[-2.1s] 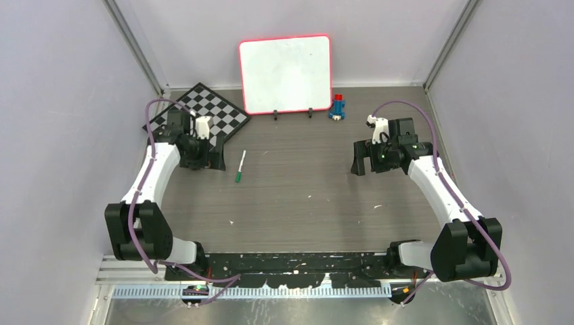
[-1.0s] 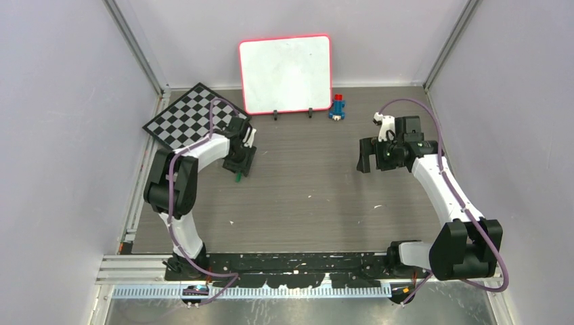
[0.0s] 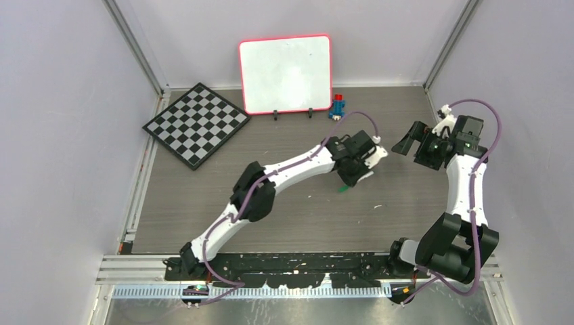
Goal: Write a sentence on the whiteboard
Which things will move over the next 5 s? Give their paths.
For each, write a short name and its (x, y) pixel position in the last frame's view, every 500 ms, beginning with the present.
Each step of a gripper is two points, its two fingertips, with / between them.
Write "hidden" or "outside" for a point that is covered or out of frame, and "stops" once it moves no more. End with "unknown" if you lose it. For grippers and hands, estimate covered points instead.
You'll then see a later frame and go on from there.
red-framed whiteboard: (286, 75) (286, 75) (286, 75) (286, 75) (286, 75) (286, 75) (286, 75) (287, 75) (293, 91) (296, 112) (298, 141)
robot's left gripper: (352, 183)/(352, 183) (356, 185)/(359, 189) (335, 157)/(349, 171) (259, 124)/(282, 134) (209, 118)/(235, 116) (210, 117)/(235, 114) (209, 117)/(234, 113) (207, 117)/(233, 113) (208, 118)/(233, 114) (208, 121)/(233, 117) (210, 124)/(234, 119)
robot's right gripper: (393, 149)/(414, 159) (404, 145)/(424, 158) (388, 135)/(409, 144) (337, 113)/(355, 115) (314, 114)/(327, 114) (310, 110)/(321, 111) (308, 111)/(317, 111) (311, 112)/(312, 112) (319, 128)/(321, 128) (324, 148)/(326, 148) (334, 174)/(336, 173)

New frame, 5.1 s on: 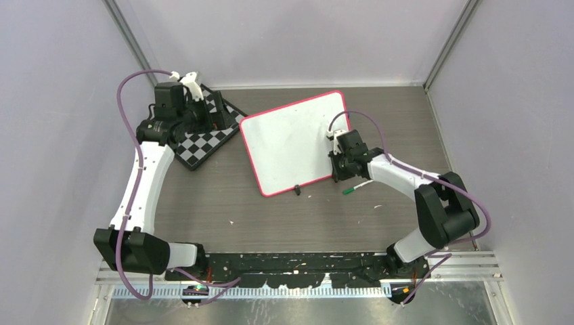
white marker pen: (360, 186) (360, 186) (360, 186) (360, 186) (360, 186) (361, 190) (356, 191) (337, 179) (325, 176) (321, 182) (317, 193)
green marker cap: (348, 191) (348, 191) (348, 191) (348, 191) (348, 191) (348, 192) (342, 186) (324, 168) (312, 163) (307, 169) (303, 179)
robot's left gripper: (210, 124)/(234, 119) (211, 124)/(235, 120) (216, 123)/(239, 121) (222, 120)/(243, 123) (222, 121)/(244, 124) (223, 122)/(244, 125) (232, 126)/(250, 135) (260, 143)/(272, 166) (257, 142)/(269, 166) (266, 163)/(274, 188) (276, 161)/(274, 194)
robot's right gripper: (335, 176)/(337, 176) (333, 189)/(345, 183) (343, 198)/(355, 178) (365, 194)/(368, 176) (365, 192)/(364, 178) (365, 190)/(365, 188) (357, 186)/(357, 184) (330, 175)/(331, 174) (329, 181)/(330, 180) (324, 183)/(325, 183) (320, 197)/(320, 196)

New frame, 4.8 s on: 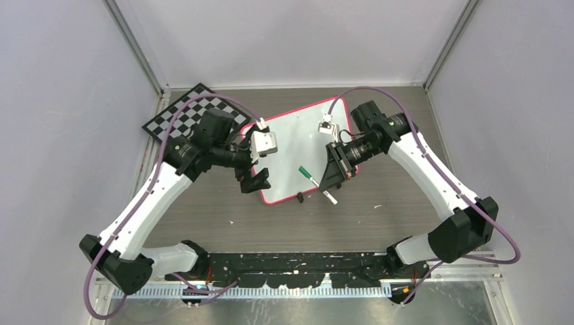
white marker pen: (318, 185) (317, 199) (317, 205) (314, 187) (310, 168) stops
green marker cap: (305, 171) (301, 185) (302, 192) (297, 181) (292, 171) stops
robot's left gripper: (267, 157)/(271, 186) (294, 169)/(287, 196) (304, 184)/(298, 196) (293, 180)/(293, 182) (289, 174)/(290, 176) (295, 175)/(295, 177) stops
robot's right gripper: (321, 188)/(321, 188) (317, 203)/(318, 202) (317, 206)/(318, 206) (318, 182)/(323, 179) (321, 162)/(328, 159) (306, 174)/(311, 171) stops

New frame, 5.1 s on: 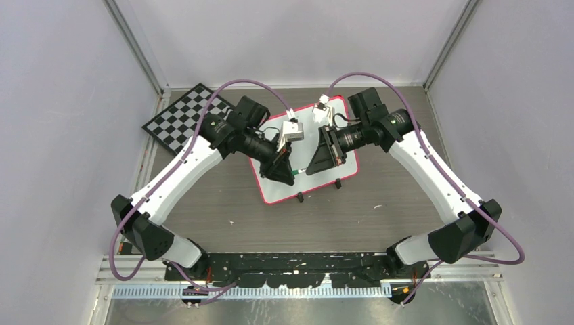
red-framed whiteboard: (301, 150) (300, 149) (300, 149) (300, 149) (300, 149) (300, 149) (300, 149) (300, 149) (304, 147) (306, 137) (309, 144)
white marker pen: (312, 169) (328, 166) (335, 167) (335, 169) (335, 167) (335, 164) (335, 162) (335, 162) (335, 164) stops
green marker cap: (292, 172) (238, 172) (212, 181) (211, 197) (217, 202) (225, 207) stops
robot's left gripper: (293, 179)/(293, 181) (243, 171)/(243, 172) (213, 190)/(214, 192) (213, 203)/(214, 205) (215, 199)/(218, 207) (225, 154)/(235, 167) (239, 132)/(250, 135) (261, 129)/(265, 130) (272, 126)/(272, 126) (275, 117)/(275, 117) (279, 128)/(279, 128)
robot's right gripper: (308, 172)/(309, 171) (338, 160)/(339, 160) (338, 171)/(339, 171) (338, 171)/(339, 171) (337, 171)/(338, 170) (337, 166)/(338, 165) (337, 164)/(338, 164) (337, 164)/(338, 164) (338, 167)/(339, 167) stops

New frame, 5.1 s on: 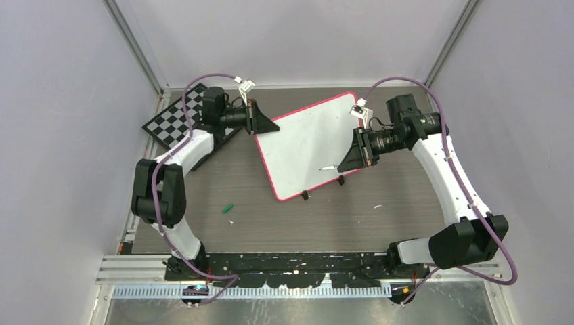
red-framed whiteboard: (309, 145) (326, 165) stops
white marker pen: (335, 167) (336, 167) (335, 163) (315, 161) (305, 154) (300, 150) stops
robot's left gripper: (280, 128)/(280, 128) (294, 140)/(295, 140) (293, 151)/(296, 153) (277, 147)/(281, 150) (277, 147)/(278, 148) (277, 147)/(277, 147) (271, 144)/(273, 145) (272, 141)/(275, 143) (279, 144)/(280, 144) stops
robot's right gripper: (339, 169)/(340, 169) (340, 170)/(341, 169) (338, 167)/(339, 166) (317, 163)/(318, 162) (304, 157)/(306, 156) (297, 154)/(299, 153) stops

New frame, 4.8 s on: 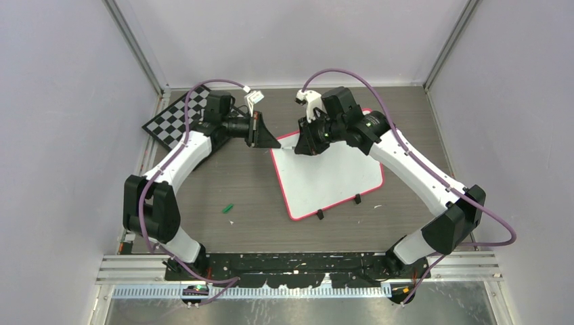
white marker pen: (299, 147) (300, 151) (302, 160) (303, 163) (306, 154) (306, 154) (303, 160) (304, 162) (311, 164) (310, 162) (309, 160)
robot's right gripper: (296, 151)/(298, 150) (297, 151)/(299, 150) (300, 166)/(301, 164) (299, 168)/(301, 166) (302, 156)/(304, 155) (302, 157)/(304, 155) (299, 163)/(301, 162) (300, 164)/(302, 163) (309, 166)/(311, 165) (307, 164)/(309, 163) (306, 162)/(308, 161)

